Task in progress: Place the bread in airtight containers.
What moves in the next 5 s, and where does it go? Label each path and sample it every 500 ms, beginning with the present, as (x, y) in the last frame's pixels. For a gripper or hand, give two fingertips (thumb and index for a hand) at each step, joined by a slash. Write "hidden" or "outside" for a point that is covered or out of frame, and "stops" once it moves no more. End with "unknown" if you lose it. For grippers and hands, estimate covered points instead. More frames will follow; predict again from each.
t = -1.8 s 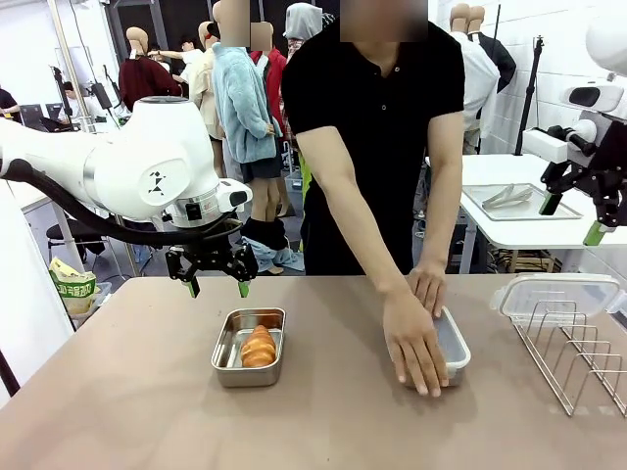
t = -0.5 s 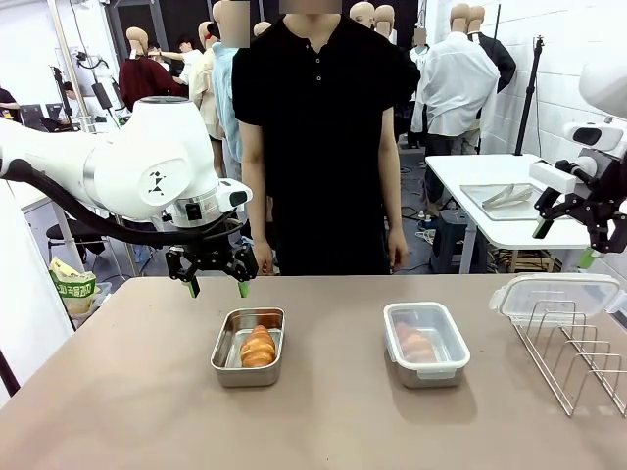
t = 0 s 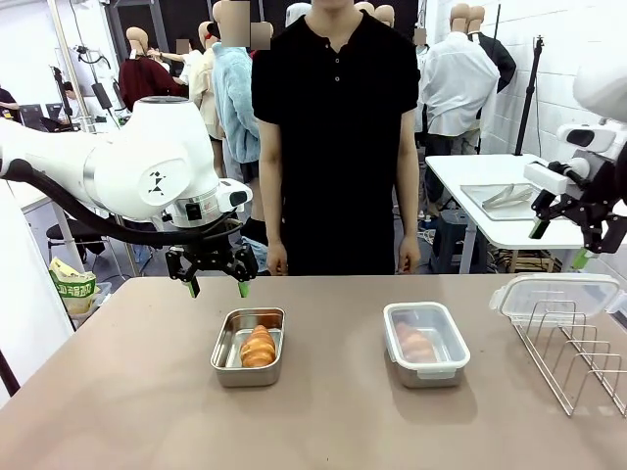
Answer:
clear plastic lid with white rim: (558, 298) (558, 298) (558, 298) (558, 296) (560, 294) (563, 285) (567, 272) (571, 256) (514, 193) (453, 161) (431, 161)
hand on the left: (285, 271)/(279, 277) (290, 270)/(285, 277) (292, 270)/(287, 277) (292, 270)/(287, 277) (292, 270)/(287, 277) (292, 270)/(287, 277) (293, 270)/(288, 277) (293, 270)/(288, 277) (293, 270)/(288, 277) (293, 270)/(288, 277) (301, 272)/(294, 279)
hand on the right: (401, 269)/(407, 274) (403, 270)/(408, 276) (404, 270)/(409, 276) (404, 270)/(409, 276) (404, 270)/(409, 276) (404, 270)/(410, 276) (404, 270)/(410, 276) (405, 270)/(410, 276) (405, 270)/(410, 276) (405, 270)/(410, 276) (413, 265)/(418, 274)
robot's right gripper: (536, 241)/(573, 268) (533, 257)/(560, 284) (542, 266)/(567, 293) (538, 279)/(559, 303) (545, 288)/(554, 298) (549, 291)/(551, 293) (559, 269)/(561, 271) (574, 247)/(576, 249) (523, 184)/(526, 186) (456, 149)/(459, 152) (436, 156)/(439, 158)

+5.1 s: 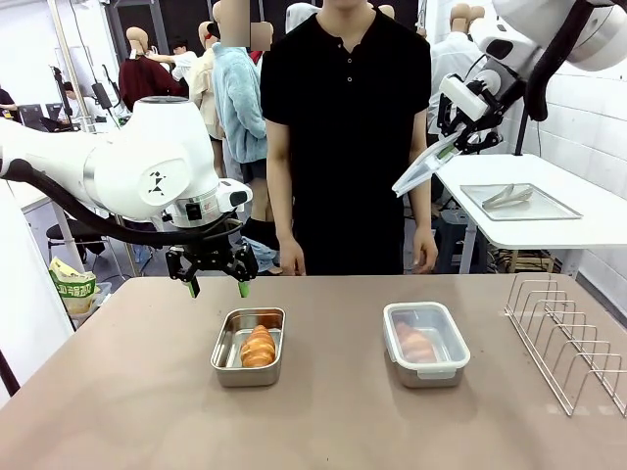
clear plastic lid with white rim: (429, 163) (428, 161) (428, 161) (428, 160) (429, 160) (429, 160) (429, 160) (430, 163) (432, 158) (427, 159) (413, 166)
hand on the left: (303, 272)/(296, 279) (313, 246)/(315, 259) (350, 174)/(361, 215) (396, 173)/(411, 191) (395, 177)/(410, 190) (395, 181)/(409, 190) (395, 181)/(410, 190) (395, 184)/(410, 193) (391, 182)/(407, 190) (387, 183)/(403, 190) (374, 189)/(387, 195)
hand on the right: (415, 263)/(419, 273) (434, 227)/(432, 242) (448, 168)/(458, 183) (438, 153)/(441, 170) (436, 152)/(440, 170) (435, 152)/(439, 170) (436, 152)/(439, 170) (438, 153)/(441, 172) (435, 151)/(438, 170) (430, 150)/(432, 171) (413, 151)/(415, 177)
robot's right gripper: (436, 155)/(439, 158) (436, 153)/(438, 155) (436, 153)/(438, 155) (436, 153)/(438, 155) (436, 153)/(438, 155) (436, 153)/(439, 156) (436, 153)/(439, 155) (432, 144)/(448, 160) (430, 134)/(463, 165) stops

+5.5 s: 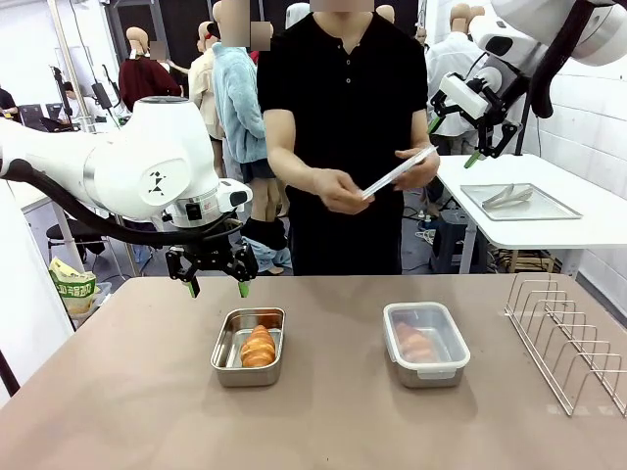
clear plastic lid with white rim: (399, 172) (332, 209) (267, 293) (249, 335) stops
hand on the left: (362, 194)/(370, 201) (308, 215)/(313, 227) (235, 292)/(223, 306) (222, 336)/(201, 352) (220, 338)/(208, 353) (236, 329)/(225, 340) (261, 315)/(248, 329) (262, 307)/(251, 318) (265, 285)/(257, 294) (269, 268)/(263, 274) (277, 269)/(271, 276)
hand on the right: (396, 153)/(398, 182) (362, 200)/(361, 214) (295, 290)/(309, 307) (278, 333)/(292, 359) (275, 336)/(290, 364) (259, 342)/(262, 372) (235, 354)/(235, 380) (262, 342)/(265, 357) (330, 290)/(333, 301) (385, 251)/(389, 258) (391, 260)/(396, 267)

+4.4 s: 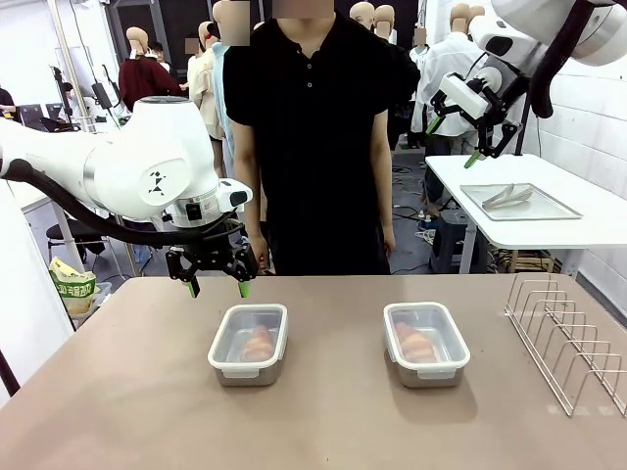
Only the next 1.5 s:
hand on the left: (267, 267)/(262, 274) (275, 269)/(269, 275) (283, 271)/(277, 277) (287, 271)/(281, 278)
hand on the right: (384, 249)/(388, 257) (390, 258)/(395, 265) (395, 267)/(401, 274) (397, 271)/(403, 277)

